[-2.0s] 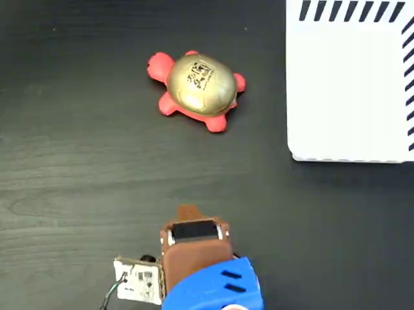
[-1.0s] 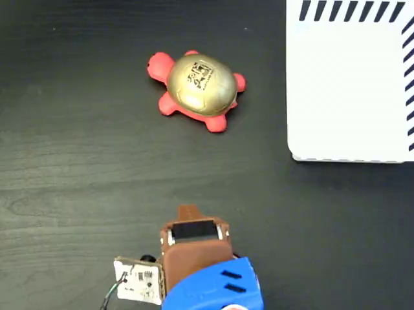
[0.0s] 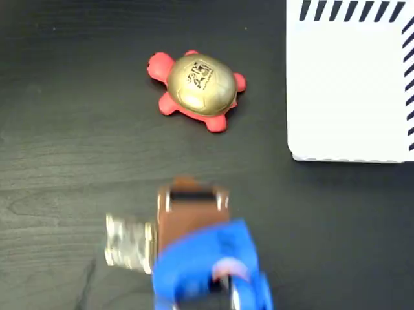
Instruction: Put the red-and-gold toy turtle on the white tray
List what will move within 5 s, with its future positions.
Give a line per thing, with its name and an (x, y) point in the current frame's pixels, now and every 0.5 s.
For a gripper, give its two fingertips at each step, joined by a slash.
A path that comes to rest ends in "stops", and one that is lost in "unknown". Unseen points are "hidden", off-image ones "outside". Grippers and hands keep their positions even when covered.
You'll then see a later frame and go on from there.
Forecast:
red-and-gold toy turtle: (197, 89) (197, 89) (197, 89) hidden (197, 89) (197, 89) (196, 93) (200, 100) (220, 37) hidden (345, 50)
brown robot gripper: (184, 179)/(187, 189) (189, 130)/(192, 152) (192, 92)/(195, 128) (192, 72)/(196, 123) (196, 62)/(200, 119) (192, 60)/(197, 118) (195, 65)/(199, 119) (201, 73)/(204, 125) (222, 8)/(223, 65) outside (358, 19)/(339, 77)

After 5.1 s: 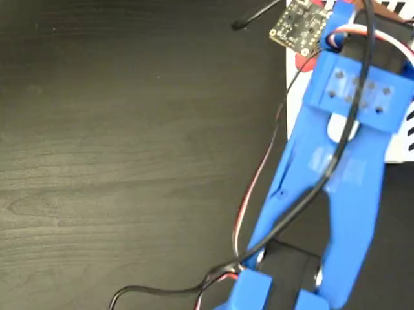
red-and-gold toy turtle: (345, 50) (345, 60) (360, 83) (366, 81) (364, 85) (361, 87) stops
brown robot gripper: (358, 19)/(339, 77) (358, 31)/(340, 86) (375, 56)/(354, 108) (381, 54)/(359, 107) (387, 49)/(361, 109) (391, 41)/(364, 107) outside outside (256, 23)/(254, 42) (182, 164)/(185, 174) (186, 187)/(188, 195)

